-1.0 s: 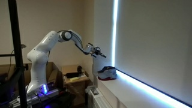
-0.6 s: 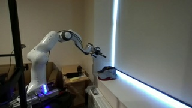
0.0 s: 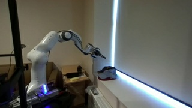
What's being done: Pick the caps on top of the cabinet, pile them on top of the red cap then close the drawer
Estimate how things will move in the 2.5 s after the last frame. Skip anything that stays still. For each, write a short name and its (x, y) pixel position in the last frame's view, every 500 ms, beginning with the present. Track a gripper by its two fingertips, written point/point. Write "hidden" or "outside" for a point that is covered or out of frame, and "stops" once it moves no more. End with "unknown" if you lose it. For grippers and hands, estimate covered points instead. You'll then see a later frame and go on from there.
gripper: (103, 57)/(105, 58) (100, 60)/(104, 61) (93, 69)/(98, 70) (92, 75)/(96, 75) (94, 75)/(96, 75) (90, 79)/(92, 80)

